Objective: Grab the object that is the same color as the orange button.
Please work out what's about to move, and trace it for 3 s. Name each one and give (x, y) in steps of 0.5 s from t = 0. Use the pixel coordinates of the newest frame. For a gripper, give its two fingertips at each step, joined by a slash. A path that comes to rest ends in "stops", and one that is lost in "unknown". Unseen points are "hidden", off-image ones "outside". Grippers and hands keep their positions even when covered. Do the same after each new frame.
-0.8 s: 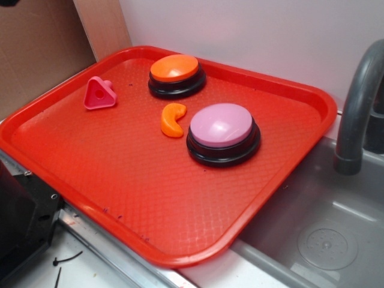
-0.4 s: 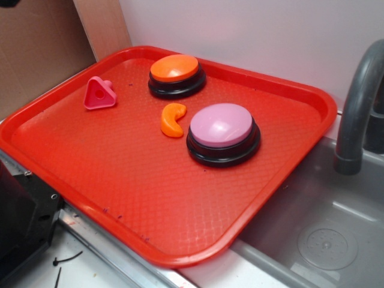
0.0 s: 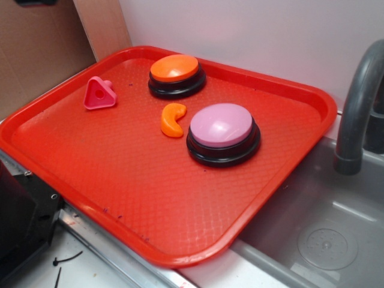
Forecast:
orange curved toy slice: (172, 120) (172, 120) (172, 120) (171, 119) (169, 119) (153, 105) (129, 81)
robot's right gripper: outside/(46, 4) (65, 45)/(117, 22) (130, 96)/(176, 73) (147, 122)/(190, 103) (156, 127)/(184, 116) (159, 126)/(182, 118) (136, 93)/(159, 90)

